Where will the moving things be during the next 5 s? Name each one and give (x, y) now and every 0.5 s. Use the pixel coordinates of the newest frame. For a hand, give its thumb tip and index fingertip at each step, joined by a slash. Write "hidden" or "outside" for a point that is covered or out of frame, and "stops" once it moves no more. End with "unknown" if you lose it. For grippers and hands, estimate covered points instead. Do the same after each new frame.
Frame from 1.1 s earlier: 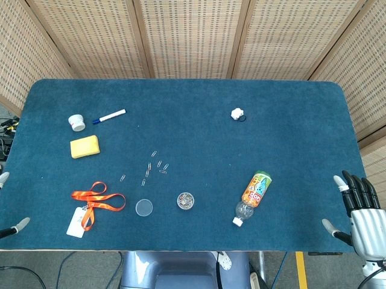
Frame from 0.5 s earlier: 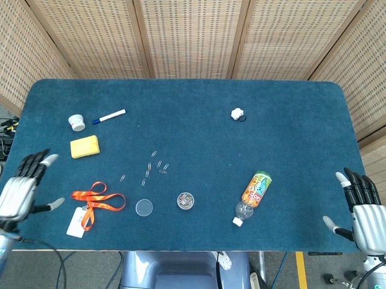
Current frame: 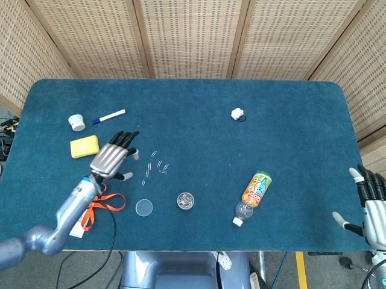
left robot hand: (132, 174)/(137, 158) (152, 170)/(156, 161) (156, 174)/(159, 167) (160, 175)/(162, 169) (163, 175)/(165, 170) (163, 173)/(164, 171) (162, 173)/(163, 172) (163, 171)/(163, 169) (169, 182)/(171, 180) (179, 200)/(180, 197) (180, 207)/(202, 178)
right robot hand: (334, 213)/(350, 169) (337, 211)/(355, 167) (338, 210)/(356, 167) (340, 210)/(359, 166) (343, 209)/(364, 165) (344, 209)/(365, 165) stops

